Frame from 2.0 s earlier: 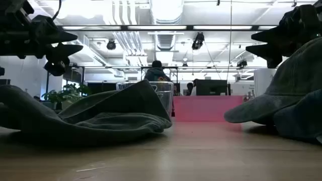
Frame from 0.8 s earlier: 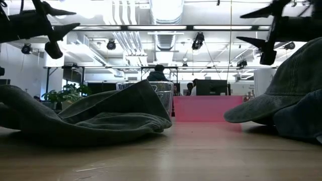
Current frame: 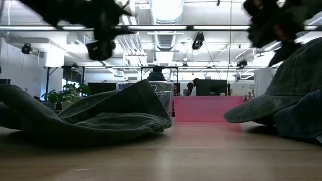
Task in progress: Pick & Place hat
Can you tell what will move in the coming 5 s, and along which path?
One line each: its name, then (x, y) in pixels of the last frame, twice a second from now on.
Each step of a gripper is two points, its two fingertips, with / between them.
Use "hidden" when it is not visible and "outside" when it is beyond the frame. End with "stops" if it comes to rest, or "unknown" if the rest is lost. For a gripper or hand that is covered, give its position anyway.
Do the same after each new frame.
faded green cap: (284, 85) (284, 85) (283, 98) (286, 102) (285, 91) (253, 60) (207, 38) hidden hidden (169, 24) (169, 28)
navy blue cap: (301, 117) (301, 117) (303, 120) (306, 122) (303, 123) (281, 117) (254, 112) stops
robot's left gripper: (140, 34)/(141, 21) (208, 76)/(215, 66) (228, 99)/(237, 90) (242, 102)/(250, 91) (261, 85)/(269, 71) (243, 30)/(243, 30) outside outside outside (137, 14)/(137, 14) (137, 8)/(137, 8)
robot's right gripper: (260, 45)/(276, 64) (320, 38)/outside outside outside outside outside outside/(266, 2) outside outside outside/(241, 10) (202, 37)/(208, 44)

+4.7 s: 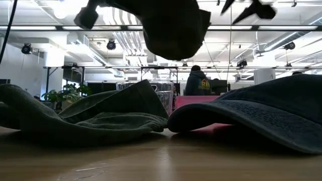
faded green cap: (169, 24) (169, 31) (170, 35) (163, 27) (152, 23) hidden hidden hidden hidden hidden hidden
robot's left gripper: (138, 10)/(138, 10) (138, 10)/(138, 11) (139, 25)/(139, 25) (137, 20)/(137, 20) (137, 16)/(137, 17) outside outside outside outside outside outside
robot's right gripper: (220, 21)/(229, 30) (188, 36)/(191, 40) (160, 28)/(161, 30) outside outside outside outside outside outside outside outside

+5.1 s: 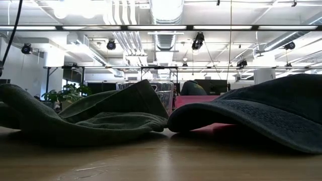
faded green cap: hidden hidden hidden hidden (157, 12) (154, 32) (149, 56) (146, 77) (148, 86) (146, 95) (144, 101)
robot's left gripper: outside outside outside outside (145, 3)/outside (114, 5)/outside (115, 19)/(111, 8) (116, 25)/(114, 14) stops
robot's right gripper: outside outside outside outside outside (156, 36)/(156, 36) (149, 66)/(149, 67) (142, 75)/(143, 75) (153, 87)/(155, 90) (163, 86)/(169, 91) (175, 81)/(180, 84)

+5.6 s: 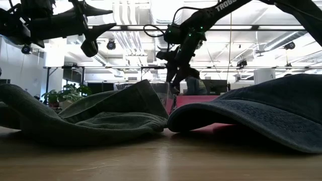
faded green cap: (144, 101) (141, 102) (138, 102) (140, 103) (142, 103) (142, 103) (141, 102) (142, 103) (142, 104) (143, 105) (146, 108)
clear plastic bin: (144, 101) (140, 101) (136, 101) (138, 100) (141, 100) (141, 100) (140, 100) (141, 100) (142, 100) (144, 101) (146, 101)
robot's right gripper: (167, 86)/(172, 88) (162, 86)/(166, 88) (155, 98)/(159, 99) (171, 96)/(174, 96) (168, 90)/(170, 91) (168, 76)/(170, 76) (162, 89)/(164, 90) (167, 93)/(168, 93) (147, 83)/(149, 86) (149, 104)/(152, 105) (150, 97)/(152, 97)

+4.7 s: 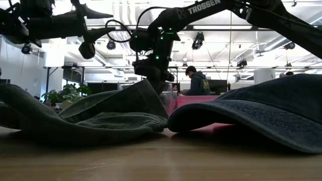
dark olive cap: (86, 115) (86, 115) (86, 115) (86, 115) (85, 115) (92, 109) (136, 79) (139, 61) (141, 52) (143, 56) (144, 59)
navy blue cap: (254, 112) (254, 112) (254, 112) (254, 112) (254, 112) (256, 111) (264, 108) stops
robot's left gripper: (116, 29)/(114, 18) (116, 29)/(114, 18) (92, 58)/(86, 46) (86, 91)/(80, 82) (76, 107)/(68, 98) (56, 115)/(53, 113) (111, 61)/(111, 61) (110, 39)/(110, 39) (117, 42)/(117, 42) (116, 41)/(116, 41) (121, 52)/(121, 53)
robot's right gripper: (152, 103)/(154, 102) (146, 73)/(148, 74) (168, 52)/(168, 56) (194, 44)/(191, 56) (224, 45)/(214, 60) (241, 54)/(232, 63) (198, 31)/(209, 46) (195, 28)/(201, 40) (178, 38)/(182, 48) (169, 42)/(173, 52) (167, 38)/(169, 45)

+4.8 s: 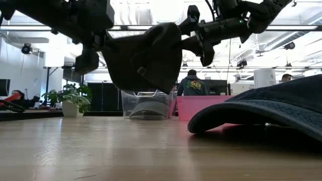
dark olive cap: (143, 59) (144, 58) (139, 42) (149, 49) (159, 55) (158, 65) (155, 75) (152, 86) (152, 89) stops
robot's left gripper: (119, 50)/(119, 50) (122, 48)/(122, 49) (114, 34)/(115, 36) (118, 39)/(119, 39) (87, 50)/(86, 47) (96, 43)/(95, 40) (105, 49)/(105, 47) (107, 52)/(107, 50) (108, 64)/(108, 62) (117, 61)/(117, 59) (115, 62)/(115, 61)
robot's right gripper: (167, 37)/(169, 47) (168, 42)/(168, 43) (163, 23)/(163, 24) (171, 8)/(171, 8) (161, 28)/(161, 28) (160, 47)/(160, 48) (152, 53)/(152, 53) (142, 70)/(142, 70) (150, 74)/(151, 74) (163, 66)/(166, 67) (187, 76)/(191, 76)

